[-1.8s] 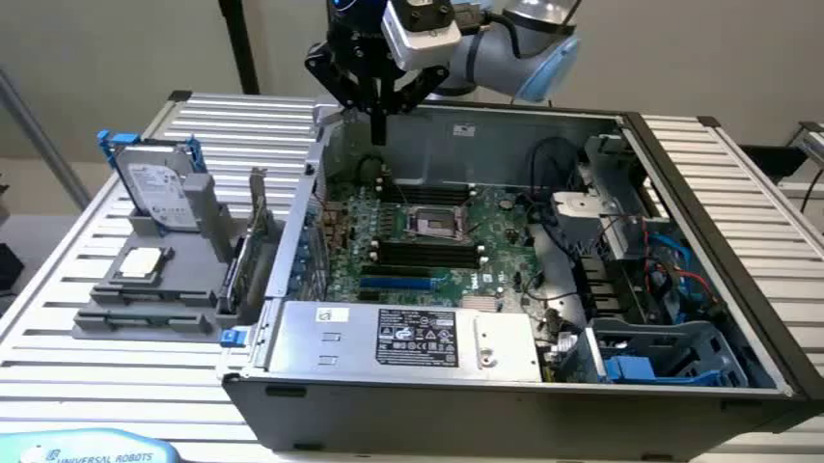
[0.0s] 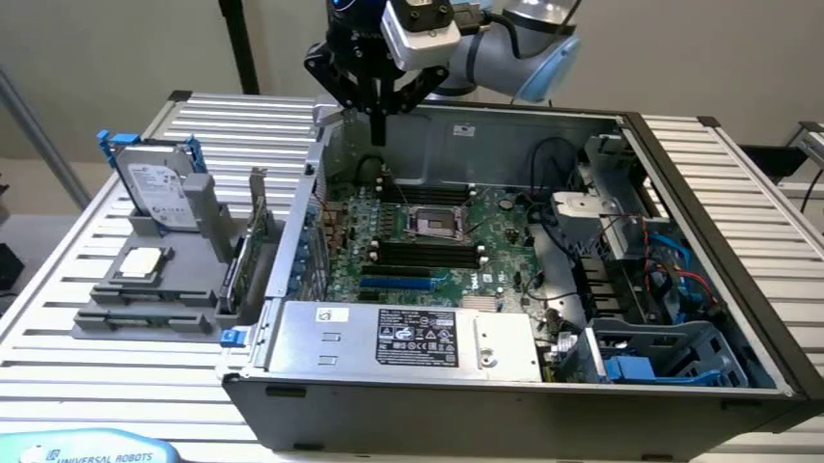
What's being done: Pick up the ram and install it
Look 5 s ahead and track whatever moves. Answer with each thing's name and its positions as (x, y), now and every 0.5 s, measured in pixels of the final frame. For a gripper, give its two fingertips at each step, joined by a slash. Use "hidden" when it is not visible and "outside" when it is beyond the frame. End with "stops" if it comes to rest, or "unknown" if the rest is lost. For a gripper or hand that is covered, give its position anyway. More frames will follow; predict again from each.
black robot gripper: (375, 144)/(382, 144) (360, 149)/(368, 149) (345, 154)/(353, 154) (330, 158)/(338, 158) (310, 163)/(318, 162) (288, 168)/(296, 166) (265, 172)/(272, 170) (241, 175)/(249, 174) (215, 179)/(223, 178) (189, 182)/(197, 180) (163, 183)/(171, 182)

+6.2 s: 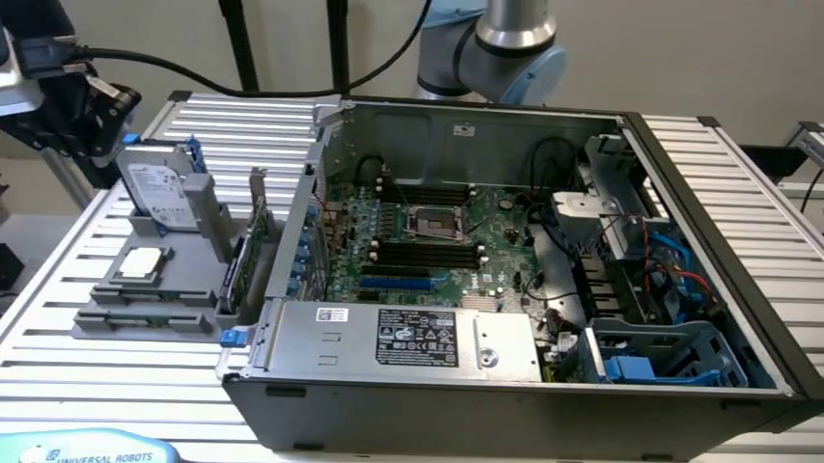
black robot gripper: (100, 188)/(109, 186) (75, 190)/(84, 188) (62, 191)/(71, 190) stops

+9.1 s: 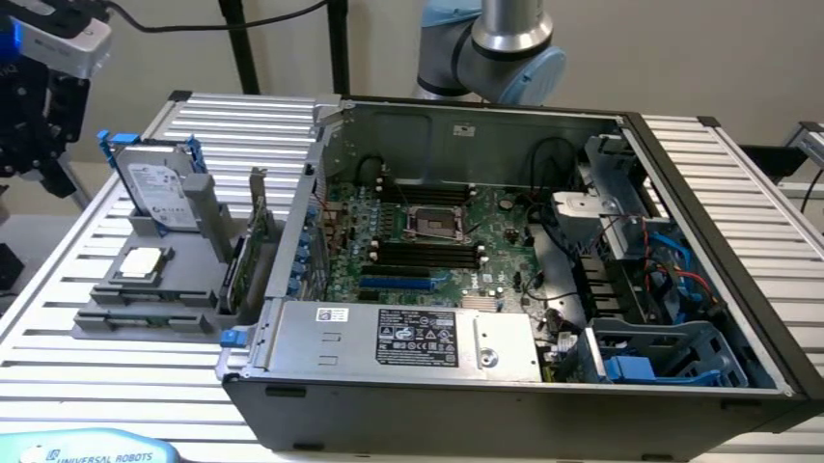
black robot gripper: (63, 197)/(71, 192) (64, 197)/(71, 192) (64, 198)/(71, 192) (65, 199)/(72, 193) (66, 199)/(72, 193) (72, 206)/(81, 196) (79, 212)/(90, 198) (83, 220)/(97, 205) (87, 230)/(101, 213) (91, 239)/(105, 222) (95, 249)/(109, 230)

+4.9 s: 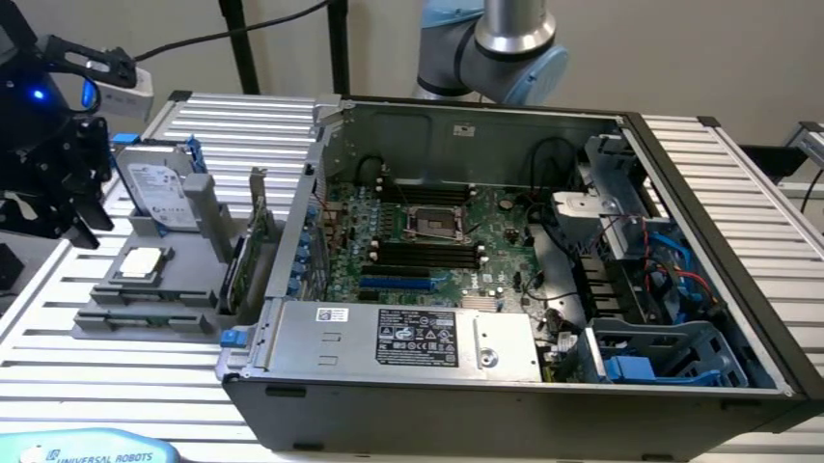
black robot gripper: (94, 247)/(108, 229) (99, 254)/(113, 235) (104, 260)/(118, 242) (108, 266)/(122, 247) (113, 272)/(126, 253) (117, 278)/(130, 258) (122, 284)/(135, 265) (127, 290)/(139, 271) (132, 297)/(143, 278) (137, 304)/(147, 285) (142, 312)/(151, 292)

